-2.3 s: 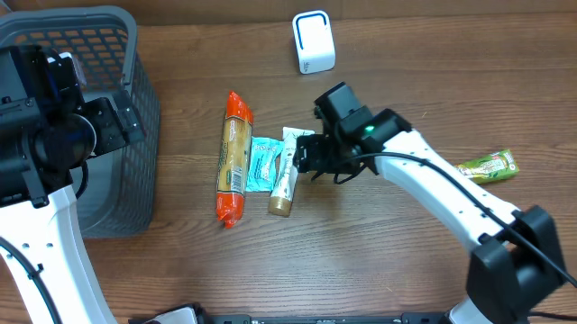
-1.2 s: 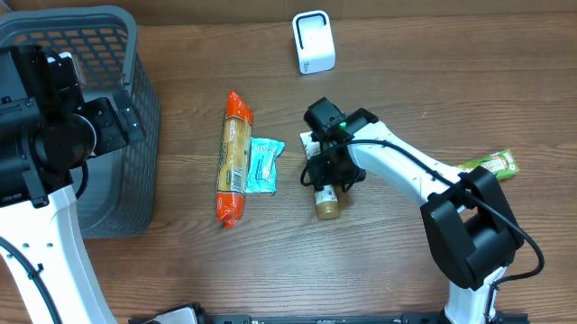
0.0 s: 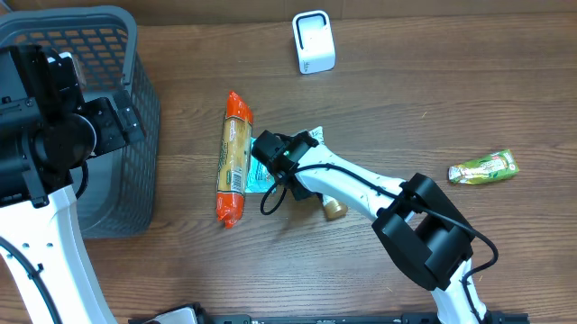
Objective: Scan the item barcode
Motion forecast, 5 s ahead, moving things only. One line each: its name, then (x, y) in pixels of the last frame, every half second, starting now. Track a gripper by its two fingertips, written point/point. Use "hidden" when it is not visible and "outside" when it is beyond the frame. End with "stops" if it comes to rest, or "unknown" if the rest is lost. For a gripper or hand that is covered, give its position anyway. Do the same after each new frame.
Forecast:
white tube with gold cap: (322, 174) (290, 184) (310, 191) (328, 184) (337, 181) (340, 180) (343, 179) (320, 160) (319, 182) (329, 182) (329, 182)
teal wipes packet: (263, 165) (252, 166) (254, 172) stops
orange-ended spaghetti pack: (234, 159) (227, 160) stops
robot's right gripper: (328, 181)/(331, 179) (295, 188)/(296, 188) (315, 199)/(322, 198) (349, 178)/(375, 173) (318, 180)/(361, 165) (327, 196)/(364, 183) (350, 201)/(353, 200) (310, 180)/(313, 180) (325, 199)/(342, 198) (355, 185)/(375, 184) (330, 177)/(350, 173)

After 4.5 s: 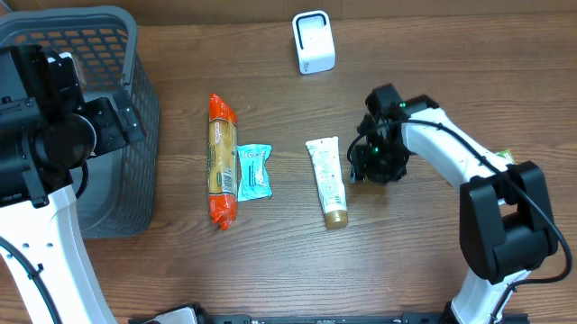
white tube with gold cap: (329, 182) (329, 182) (329, 180) (330, 174) (331, 167) (331, 167) (327, 166) (318, 170) (332, 154) (337, 155) (338, 157)
robot's right gripper: (355, 185)/(375, 184) (330, 177)/(350, 173) (303, 227)/(323, 221) (364, 183)/(385, 181) (352, 153)/(374, 157) (325, 178)/(347, 183) (332, 179)/(332, 179) (320, 192)/(320, 192) (333, 173)/(333, 173) (339, 179)/(339, 179) (340, 180)/(340, 180)

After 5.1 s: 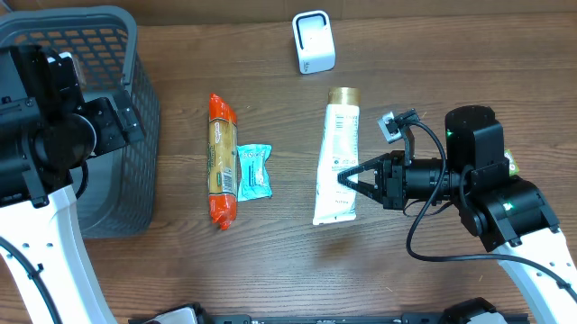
white tube with gold cap: (338, 157) (343, 161) (340, 89) (342, 35) (339, 21) (339, 22) (336, 45) (414, 70) (457, 98) (464, 130) (468, 148)
robot's right gripper: (340, 179)/(340, 179) (344, 184)/(344, 184) (345, 107)/(345, 107) (351, 35)/(351, 35) (351, 37)/(351, 37) (356, 35)/(356, 35) (352, 55)/(352, 55) (418, 73)/(418, 73) (468, 127)/(468, 127) (464, 137)/(473, 149) (415, 109)/(444, 123)

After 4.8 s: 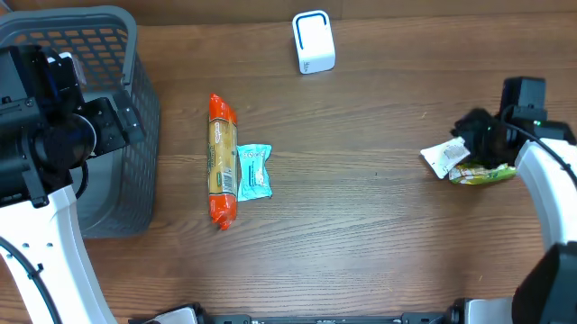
teal wipes packet: (254, 172) (254, 172) (254, 172) (255, 172) (257, 174) (342, 193) (354, 188) stops
robot's right gripper: (452, 130)/(473, 149) (319, 141)/(349, 141) (265, 177)/(288, 170) (258, 184)/(275, 181) (268, 191)/(268, 191) (351, 187)/(351, 187) (343, 201)/(345, 199) (322, 190)/(338, 184) (344, 194)/(368, 191) (323, 217)/(344, 212) (330, 221)/(351, 216)

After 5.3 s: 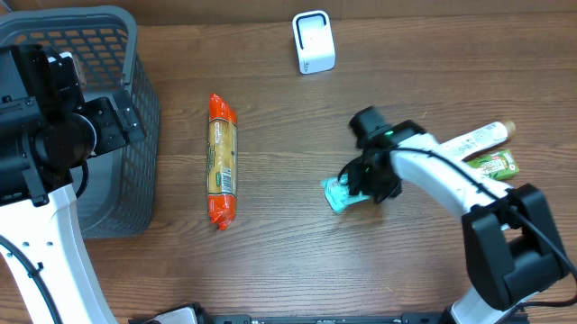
teal wipes packet: (352, 188) (351, 188) (351, 189) (351, 189) (351, 189) (351, 189) (349, 182) (348, 175) (346, 168) (353, 161) (356, 156)
robot's right gripper: (356, 196)/(378, 195) (359, 168)/(380, 169) (361, 208)/(381, 209) (332, 224)/(349, 223) (374, 169)/(406, 168) (369, 181)/(391, 178) (350, 190)/(361, 188) (354, 198)/(354, 198) (363, 162)/(363, 162) (374, 156)/(374, 156) (378, 151)/(378, 151)

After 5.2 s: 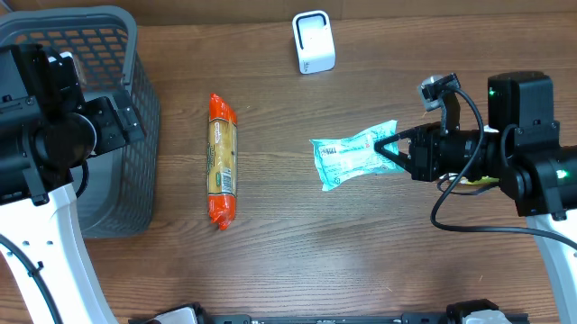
teal wipes packet: (357, 155) (359, 154) (362, 148) (360, 148) (351, 92) (334, 26) (329, 19) (323, 31) (318, 34) (315, 31) (311, 38)
robot's right gripper: (378, 150)/(378, 150) (380, 148)/(380, 148) (382, 144)/(382, 144) (380, 143)/(380, 143) (367, 84)/(367, 84) (342, 20)/(342, 20) (327, 31)/(327, 31) (320, 30)/(320, 30) (318, 26)/(318, 26) (315, 31)/(315, 31) (356, 66)/(356, 66)

